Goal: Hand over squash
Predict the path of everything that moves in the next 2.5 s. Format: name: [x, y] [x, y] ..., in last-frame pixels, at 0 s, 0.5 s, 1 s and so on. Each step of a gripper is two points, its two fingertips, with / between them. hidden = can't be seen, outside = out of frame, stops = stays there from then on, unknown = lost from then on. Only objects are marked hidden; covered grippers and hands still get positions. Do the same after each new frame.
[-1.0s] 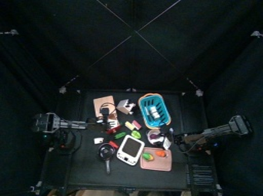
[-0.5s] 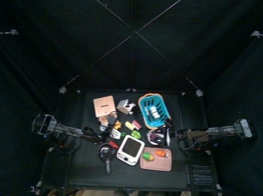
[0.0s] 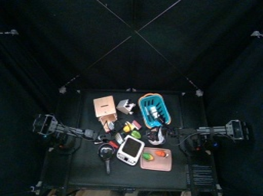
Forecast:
yellow toy squash: [129, 128] [135, 133] [138, 134] stops
robot's left gripper: [126, 125]/[130, 133] [134, 131]/[136, 140] [137, 134]/[139, 143] [139, 135]/[141, 144] [139, 134]/[142, 143] [139, 132]/[142, 142]
robot's right gripper: [145, 136]/[147, 131] [143, 134]/[146, 130] [140, 137]/[142, 133] stops

